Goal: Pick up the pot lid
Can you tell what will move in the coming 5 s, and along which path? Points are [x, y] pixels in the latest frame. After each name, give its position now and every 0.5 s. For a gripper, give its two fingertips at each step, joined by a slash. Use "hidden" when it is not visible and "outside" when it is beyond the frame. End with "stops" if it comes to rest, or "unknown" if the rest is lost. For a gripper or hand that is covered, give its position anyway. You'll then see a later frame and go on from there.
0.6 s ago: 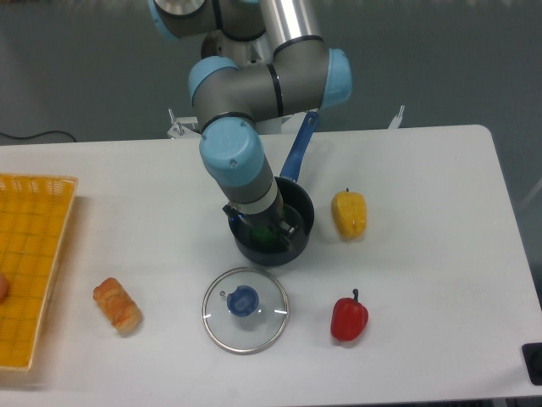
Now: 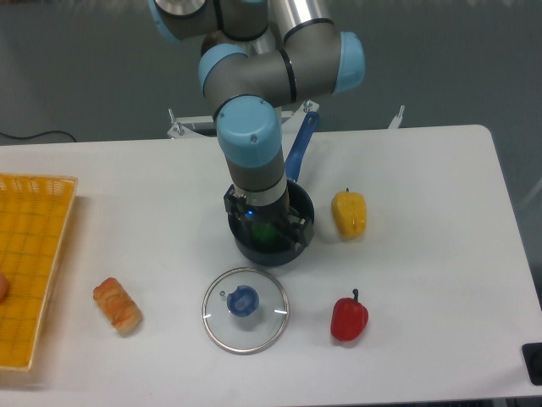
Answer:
gripper: [294, 246]/[250, 227] [298, 243]/[249, 236] [290, 264]/[242, 266] [295, 278]/[251, 297] [275, 292]/[232, 313] [265, 297]/[223, 316] [266, 297]/[224, 316] [266, 296]/[226, 314] [262, 300]/[231, 313] [258, 302]/[235, 312] [258, 303]/[237, 311]

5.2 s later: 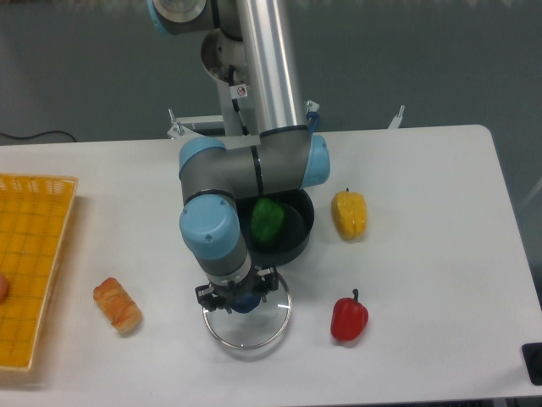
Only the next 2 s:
glass pot lid with blue knob: [247, 307] [249, 311] [249, 296] [250, 272] [253, 259]
gripper: [258, 300]/[236, 307] [261, 302]/[238, 310] [262, 290]/[238, 297] [261, 269]/[235, 269] [264, 255]/[239, 250]

